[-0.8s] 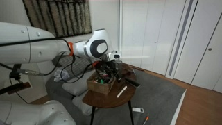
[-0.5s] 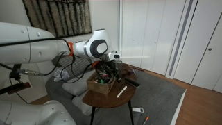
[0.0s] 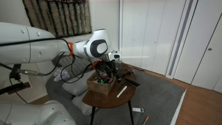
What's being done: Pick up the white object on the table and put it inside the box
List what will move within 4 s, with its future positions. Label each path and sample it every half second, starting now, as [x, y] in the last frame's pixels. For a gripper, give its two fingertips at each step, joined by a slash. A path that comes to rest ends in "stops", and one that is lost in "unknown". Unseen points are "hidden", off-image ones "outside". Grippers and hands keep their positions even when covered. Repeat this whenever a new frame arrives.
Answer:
white stick: [122, 92] [122, 92] [122, 92] [122, 92] [122, 92] [121, 92] [118, 87] [112, 76] [105, 65]
gripper: [119, 82]/[111, 78] [119, 82]/[112, 79] [131, 88]/[121, 84] [129, 90]/[120, 85] [126, 93]/[119, 90] [123, 92]/[120, 91] [122, 91]/[120, 90] [121, 74]/[120, 73] [106, 64]/[104, 64]

